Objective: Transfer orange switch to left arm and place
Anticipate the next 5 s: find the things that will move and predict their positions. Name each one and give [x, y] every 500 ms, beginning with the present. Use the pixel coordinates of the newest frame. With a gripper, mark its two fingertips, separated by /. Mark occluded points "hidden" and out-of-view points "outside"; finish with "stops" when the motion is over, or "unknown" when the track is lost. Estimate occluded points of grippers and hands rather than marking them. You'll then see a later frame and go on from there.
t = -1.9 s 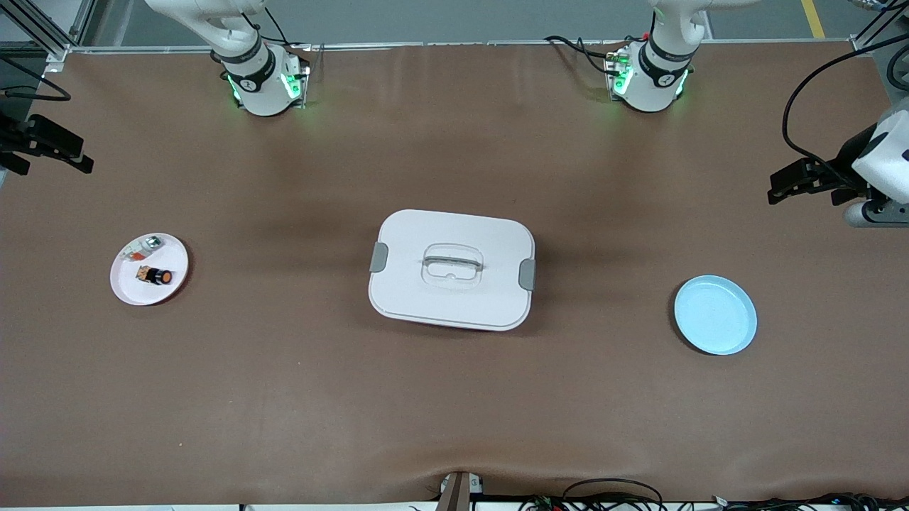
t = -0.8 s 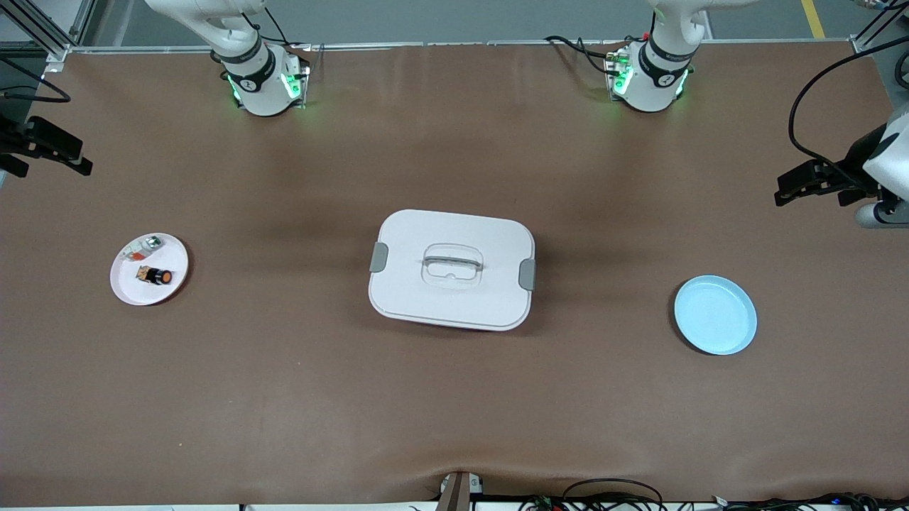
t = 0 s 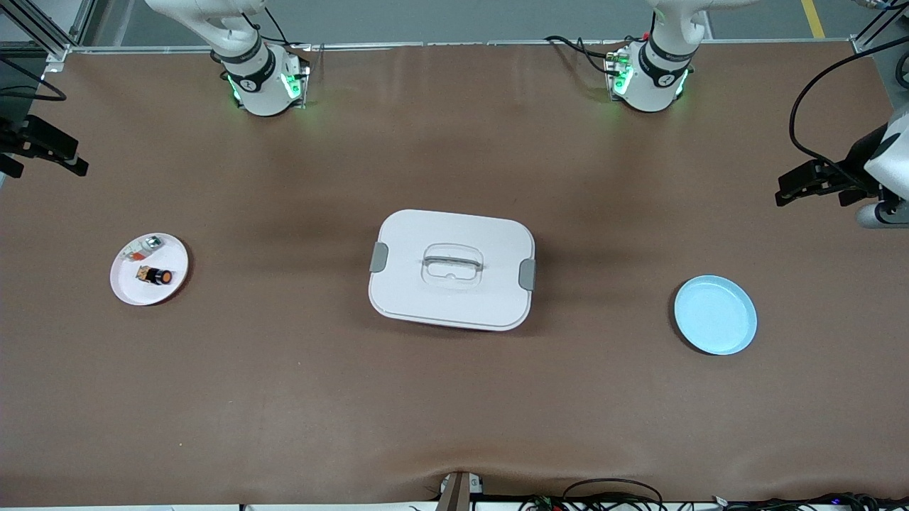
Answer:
robot's right gripper: [24, 172]/[84, 171] [36, 189]/[93, 189] [66, 240]/[115, 242] [64, 248]/[112, 252] [78, 253]/[121, 259] [85, 258]/[125, 262] [96, 260]/[133, 265] [107, 259]/[142, 266] [116, 265]/[151, 271] [128, 269]/[160, 276] [133, 271]/[165, 279]

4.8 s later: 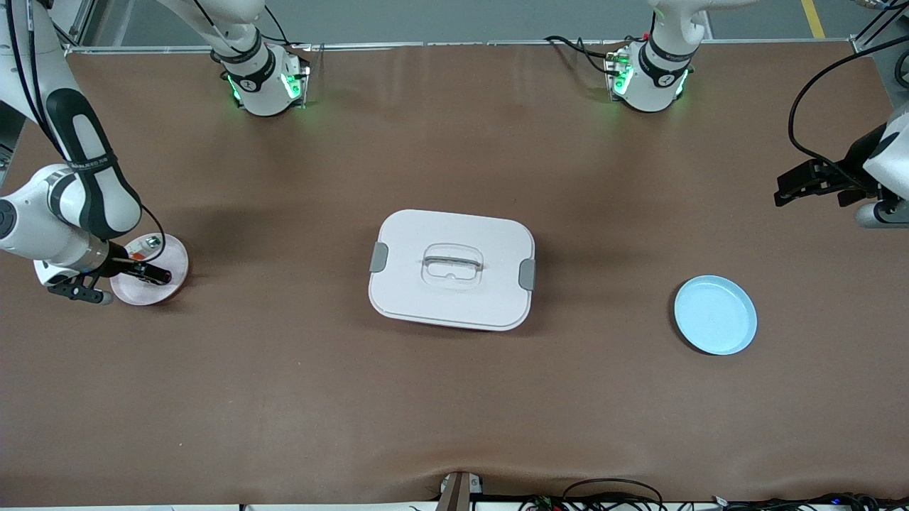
orange and black switch: [155, 275] [155, 275] [155, 275] [154, 275] [134, 266] [156, 251] [193, 244] [245, 237] [301, 239] [357, 237] [408, 232]
robot's left gripper: [778, 201]/[837, 201] [779, 201]/[837, 201] [779, 201]/[837, 201] [779, 201]/[837, 201] [779, 201]/[837, 201] [778, 201]/[837, 201] [764, 196]/[821, 201] [739, 186]/[790, 197] [704, 171]/[743, 188] [627, 178]/[663, 198] [550, 193]/[586, 212]
robot's right gripper: [131, 271]/[163, 278] [136, 271]/[167, 278] [141, 272]/[168, 278] [139, 275]/[163, 280] [117, 263]/[142, 269] [139, 242]/[164, 252] [184, 236]/[207, 253] [231, 230]/[253, 253] [296, 226]/[315, 255] [362, 226]/[376, 260] [412, 223]/[421, 259]

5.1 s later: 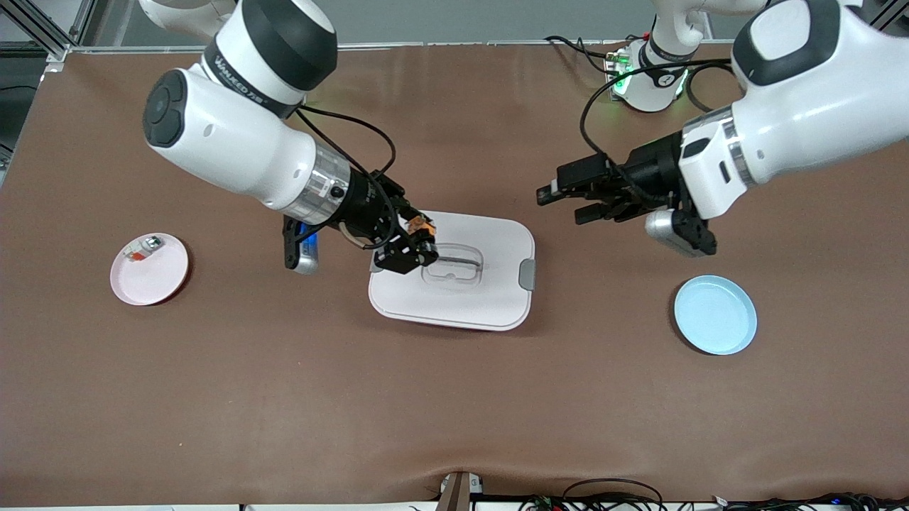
orange and black switch: [420, 231] [457, 237] [467, 239] [477, 241] [483, 244] [485, 247] [486, 250] [488, 254] [489, 257] [494, 274] [510, 277]
robot's left gripper: [538, 198]/[573, 216] [496, 206]/[532, 228] [490, 220]/[526, 248] [472, 238]/[509, 264] [474, 246]/[511, 271] [471, 248]/[505, 271] [472, 247]/[507, 275] [472, 255]/[490, 270] [473, 257]/[487, 269] [476, 263]/[489, 275] [486, 266]/[499, 277]
robot's right gripper: [424, 223]/[432, 260] [458, 229]/[464, 266] [477, 230]/[482, 268] [489, 233]/[492, 271] [493, 233]/[495, 272] [495, 237]/[497, 276] [496, 237]/[497, 276] [496, 242]/[497, 281] [497, 244]/[498, 283] [491, 235]/[490, 288] [430, 244]/[437, 296]

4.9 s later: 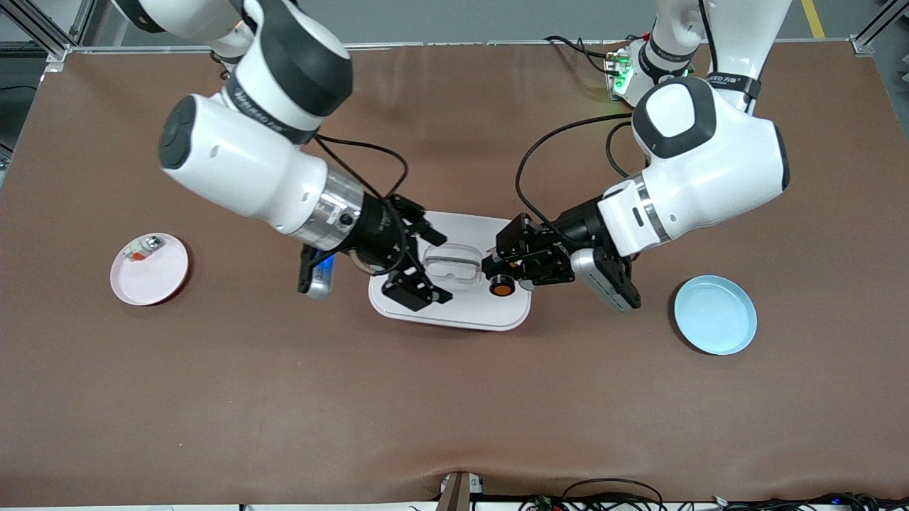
orange and black switch: [501, 280] [549, 265] [597, 251] [651, 245] [705, 246] [756, 249] [781, 253] [804, 255] [812, 256] [807, 262] [787, 276]
robot's left gripper: [482, 266]/[495, 277] [524, 254]/[537, 266] [584, 236]/[599, 247] [638, 229]/[655, 238] [692, 233]/[709, 239] [740, 239]/[759, 244] [761, 244]/[780, 248] [793, 248]/[812, 245] [796, 255]/[812, 246] [803, 265]/[811, 250] [785, 285]/[787, 268]
robot's right gripper: [445, 244]/[450, 297] [364, 242]/[381, 290] [265, 247]/[293, 283] [165, 251]/[211, 265] [108, 252]/[160, 254] [81, 252]/[134, 255] [72, 249]/[125, 252] [46, 233]/[103, 236] [42, 220]/[100, 224] [45, 216]/[103, 220] [44, 205]/[102, 210]

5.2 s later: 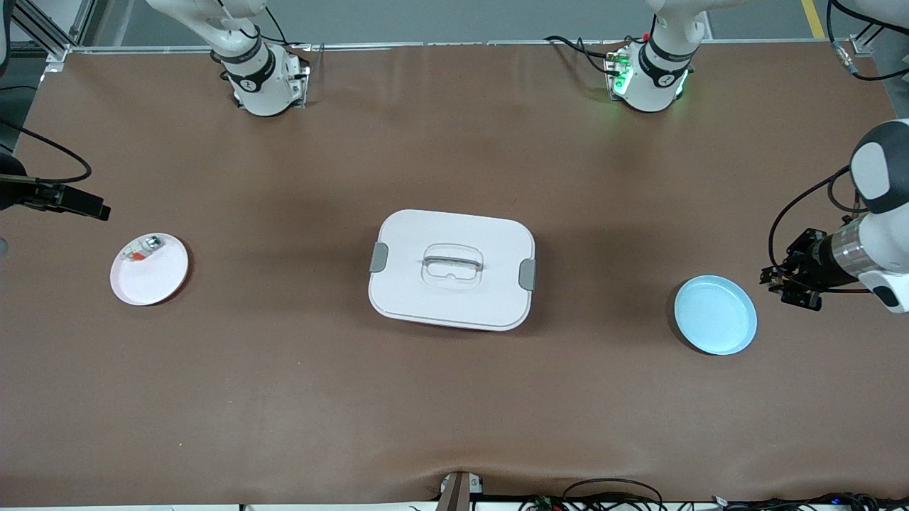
orange and black switch: [777, 282] [758, 289] [739, 295] [726, 299] [720, 301] stops
robot's left gripper: [773, 291]/[775, 274] [749, 298]/[750, 283] [734, 306]/[734, 291] [725, 307]/[725, 292] [718, 310]/[717, 296] [722, 306]/[721, 292] [720, 309]/[719, 295] [717, 312]/[717, 299] [715, 314]/[715, 300] [716, 319]/[715, 296] [725, 332]/[723, 296]
robot's right gripper: [50, 205]/[107, 214] [59, 202]/[117, 211] [49, 181]/[109, 190] [49, 172]/[109, 182] [59, 171]/[117, 184] [52, 168]/[109, 183] [54, 156]/[105, 171] [55, 159]/[105, 173] [35, 167]/[93, 176] stops

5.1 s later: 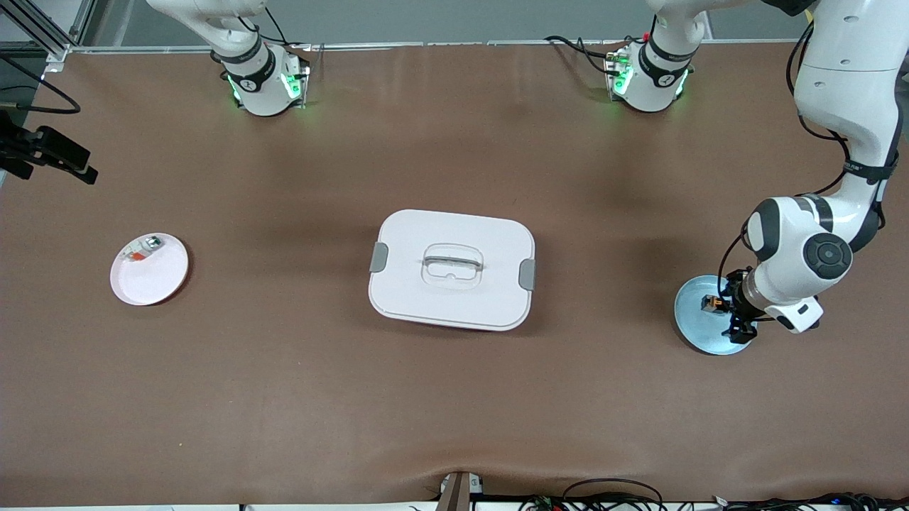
robot's left gripper: [726, 334]/[724, 297] [723, 339]/[723, 301] [700, 329]/[723, 303] [681, 315]/[718, 310] [687, 314]/[727, 313] [713, 298]/[758, 296] [749, 254]/[800, 252] [768, 233]/[824, 232] [764, 235]/[821, 234] [759, 240]/[815, 238] [753, 238]/[810, 236]

